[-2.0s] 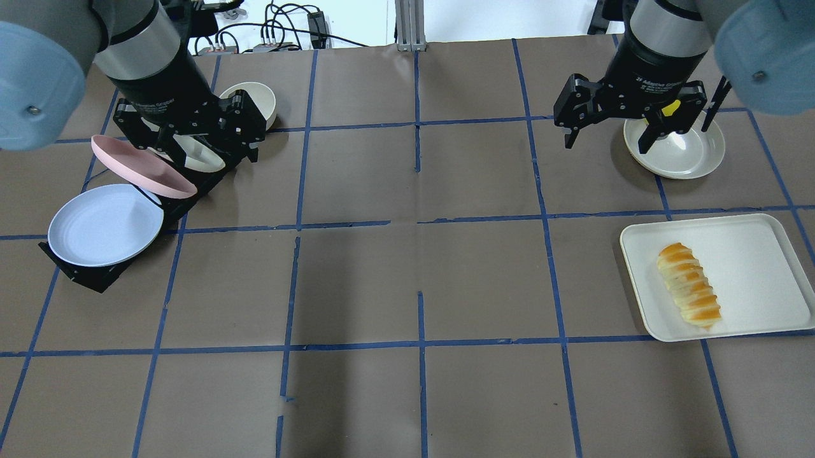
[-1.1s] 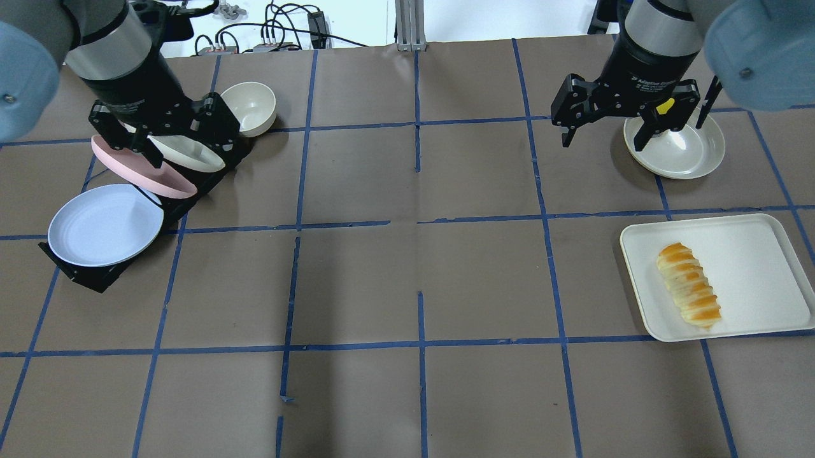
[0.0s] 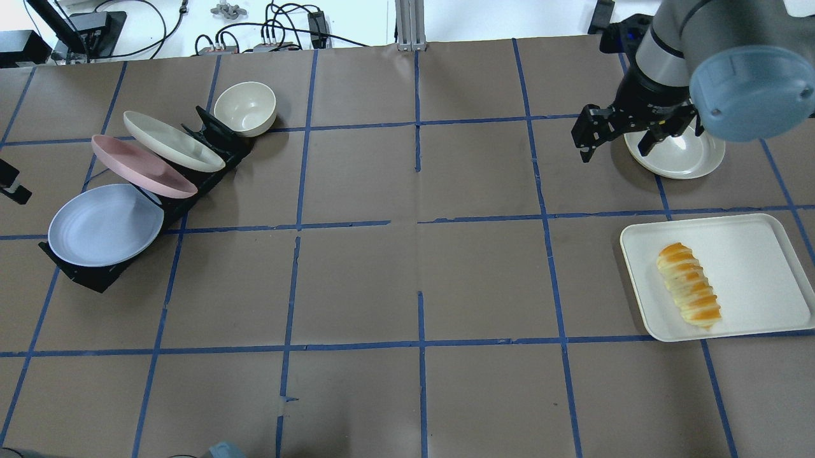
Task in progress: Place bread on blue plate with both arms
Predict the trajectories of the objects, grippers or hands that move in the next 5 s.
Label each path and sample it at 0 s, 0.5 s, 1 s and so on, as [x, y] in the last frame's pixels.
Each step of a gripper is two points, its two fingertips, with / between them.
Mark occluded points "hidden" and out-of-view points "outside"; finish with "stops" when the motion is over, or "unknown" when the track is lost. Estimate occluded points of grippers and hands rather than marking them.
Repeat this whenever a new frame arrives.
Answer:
blue plate: [106, 225] [106, 225] [106, 225] [106, 225] [106, 225] [104, 225] [98, 224] [84, 227] [100, 242] [192, 226] [308, 199]
robot's left gripper: outside/[26, 199] [3, 212]/[39, 214] [35, 216]/[68, 218] [51, 209]/[82, 210] [67, 211]/[85, 211] [73, 209]/[78, 210] [60, 204]/[62, 204] [46, 209]/[47, 209] [58, 224]/[59, 224] [144, 209]/[146, 209] [262, 188]/[264, 187]
robot's right gripper: [586, 157]/[641, 152] [641, 203]/[691, 196] [667, 260]/[710, 248] [664, 282]/[704, 269] [663, 286]/[701, 272] [663, 285]/[699, 272] [671, 281]/[711, 267] [678, 278]/[719, 265] [673, 290]/[713, 280] [671, 294]/[707, 285] [690, 285]/[697, 283]

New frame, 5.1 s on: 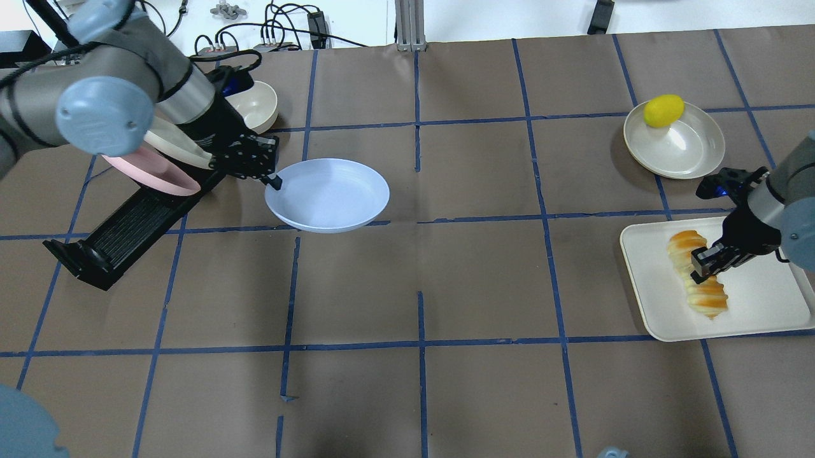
blue plate: [327, 195] [387, 195] [412, 200] [412, 209] stops
golden bread roll: [697, 272] [697, 206] [639, 187] [541, 202] [472, 212] [439, 214] [421, 214] stops
robot's left gripper: [278, 186]/[280, 185] [351, 184]/[353, 184] [366, 182]/[370, 181] [311, 173]/[344, 165] [226, 170]/[276, 163] [185, 165]/[244, 162] [185, 159]/[247, 157] [184, 153]/[247, 152] stops
robot's right gripper: [696, 279]/[702, 277] [722, 212]/[728, 210] [627, 177]/[634, 176] [535, 199]/[541, 200] [458, 216]/[464, 216] [426, 216]/[432, 216] [414, 209]/[418, 209] [404, 209]/[427, 212] [399, 188]/[444, 194] [443, 112]/[494, 112] [510, 86]/[568, 87]

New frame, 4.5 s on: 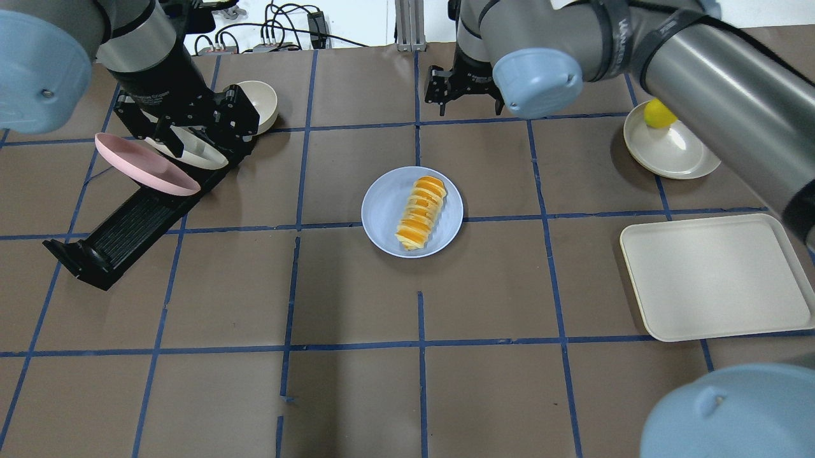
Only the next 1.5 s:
robot's right gripper: [445, 111]/[496, 111] [512, 85]/[571, 86] [570, 100]/[635, 99] [583, 120]/[651, 118]

